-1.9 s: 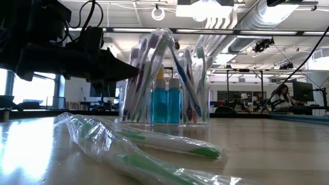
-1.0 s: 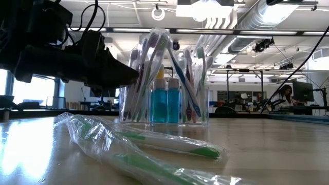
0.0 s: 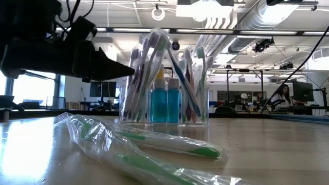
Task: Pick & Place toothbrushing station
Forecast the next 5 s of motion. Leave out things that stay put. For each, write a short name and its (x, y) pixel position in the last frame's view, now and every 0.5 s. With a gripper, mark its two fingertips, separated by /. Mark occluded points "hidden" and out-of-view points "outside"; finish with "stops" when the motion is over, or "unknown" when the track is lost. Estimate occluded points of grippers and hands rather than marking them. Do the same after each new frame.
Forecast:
wrapped green and white toothbrush: (152, 140) (152, 140) (152, 140) (152, 140) (152, 140) (152, 140) (152, 140) (152, 140) (152, 137) (153, 121) (165, 103)
robot's left gripper: (132, 74)/(134, 74) (111, 42)/(110, 41) (82, 56)/(68, 51) (55, 77)/(26, 66) (70, 113)/(50, 110) (84, 115)/(64, 116) (88, 109)/(66, 108) (91, 120)/(69, 122) (103, 129)/(81, 135) (90, 135)/(88, 135) (110, 100)/(109, 100)
robot's right gripper: outside outside outside outside/(219, 3) outside/(222, 1) stops

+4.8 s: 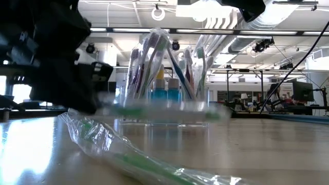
wrapped green and white toothbrush: (153, 111) (182, 90) (207, 72) (213, 62) (219, 52) (221, 47) (220, 49) (220, 51) (220, 52) (220, 53) (228, 51)
robot's left gripper: (97, 114)/(96, 115) (130, 68)/(129, 68) (171, 22)/(169, 24) (179, 10)/(177, 13) (183, 4)/(181, 7) (184, 3)/(182, 6) (184, 3)/(182, 6) (186, 0)/(179, 9) outside/(177, 13) outside/(174, 15) outside/(154, 12)
robot's right gripper: outside/(222, 1) outside/(224, 5) outside/(212, 23) outside/(190, 28) outside/(187, 27) outside/(179, 33) (188, 8)/(183, 18) (186, 12)/(185, 14) (187, 14)/(186, 16) (188, 17)/(187, 18) (192, 31)/(191, 33)

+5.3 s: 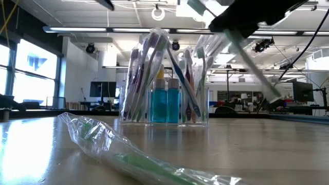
wrapped green and white toothbrush: (238, 47) (283, 32) (250, 15) (214, 20) (195, 47) (195, 70) (196, 80) (198, 79) stops
robot's left gripper: (134, 1)/(120, 10) (56, 34)/(33, 26) (67, 51)/(48, 45) (95, 57)/(82, 50) (113, 52)/(104, 46) (119, 39)/(111, 30) (124, 36)/(117, 27) (121, 42)/(115, 34) (115, 35)/(106, 27) (120, 66)/(108, 64) (141, 65)/(130, 61)
robot's right gripper: (212, 28)/(211, 29) (259, 17)/(259, 17) outside outside (189, 31)/(189, 32) (186, 54)/(186, 55) (188, 64)/(188, 65) (191, 62)/(194, 66) (205, 56)/(210, 56) (232, 23)/(234, 28) (243, 21)/(243, 27)

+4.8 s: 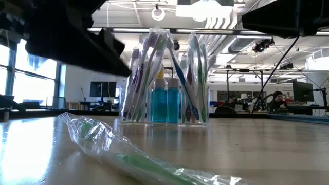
wrapped green and white toothbrush: (149, 164) (149, 164) (149, 164) (149, 164) (159, 163) (171, 161) (182, 159) (216, 117) (250, 75) (255, 69) (257, 69)
robot's left gripper: (130, 76)/(117, 72) (133, 67)/(120, 62) (127, 70)/(109, 66) (107, 103)/(76, 103) (119, 131)/(80, 131) (110, 162)/(79, 164) (104, 155)/(95, 156) (158, 62)/(153, 65) (196, 34)/(191, 40) (203, 38)/(198, 43) (204, 36)/(199, 41)
robot's right gripper: (243, 20)/(243, 26) (242, 23)/(243, 30) (243, 24)/(243, 31) (242, 25)/(243, 31) (243, 35)/(243, 41) (245, 34)/(245, 40) (248, 29)/(245, 38) (265, 4)/(244, 29) (252, 25)/(232, 49) (211, 34)/(202, 56) (218, 44)/(208, 66)

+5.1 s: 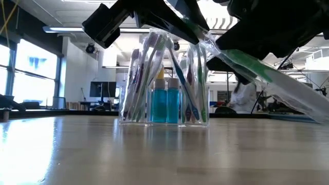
wrapped green and white toothbrush: (257, 69) (249, 76) (248, 79) (233, 31) (207, 8) (190, 26) (188, 51) (186, 68) stops
robot's left gripper: (205, 35)/(200, 41) (204, 35)/(198, 42) (213, 18)/(190, 43) (147, 21)/(135, 24) (105, 38)/(88, 31) (87, 46)/(69, 40) (91, 45)/(74, 39) (91, 48)/(75, 42) (90, 49)/(76, 41) (90, 49)/(76, 41) (85, 57)/(72, 50)
robot's right gripper: (218, 47)/(209, 66) (214, 58)/(213, 60) (216, 56)/(215, 58) (220, 25)/(219, 27) outside (178, 8)/(178, 9) (181, 31)/(181, 31) (176, 54)/(176, 54) (177, 60)/(178, 63) (186, 44)/(189, 50) (218, 2)/(214, 16)

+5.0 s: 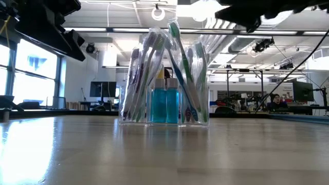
robot's left gripper: (85, 57)/(72, 50) (75, 42)/(57, 33) (63, 37)/(57, 34) (57, 50)/(57, 50) (61, 52)/(60, 52) (62, 55)/(61, 55) (47, 46)/(46, 46) (67, 54)/(66, 54) (69, 55)/(68, 55) stops
robot's right gripper: (218, 2)/(214, 16) outside outside (289, 5)/(289, 5) (273, 23)/(273, 23) (273, 32)/(273, 32) (280, 32)/(280, 32) (284, 40)/(284, 40) (279, 42)/(279, 42) (278, 47)/(278, 47) (278, 46)/(278, 46)

